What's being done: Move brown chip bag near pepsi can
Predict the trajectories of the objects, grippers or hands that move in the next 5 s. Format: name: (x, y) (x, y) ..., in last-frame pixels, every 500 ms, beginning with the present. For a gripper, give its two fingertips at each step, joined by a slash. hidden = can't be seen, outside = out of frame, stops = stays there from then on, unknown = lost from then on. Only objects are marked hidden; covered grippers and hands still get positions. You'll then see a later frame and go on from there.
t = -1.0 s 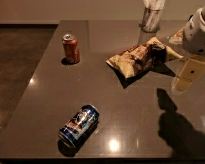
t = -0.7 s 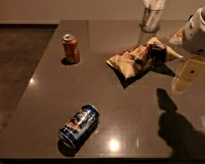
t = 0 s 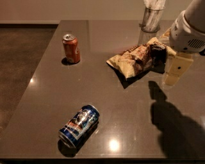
brown chip bag: (143, 58) (143, 58) (143, 58) (143, 58) (143, 60) (140, 65) (132, 74) (126, 82) (122, 89) (122, 89) (121, 90)
robot gripper: (166, 87)/(160, 39) (160, 82)/(150, 39) (156, 76)/(144, 38) (149, 75)/(137, 42) (144, 69)/(137, 48) (139, 66)/(136, 56) (132, 72)/(130, 62) (126, 79)/(123, 68) (120, 86)/(118, 74) (120, 86)/(118, 75) (128, 94)/(112, 64)

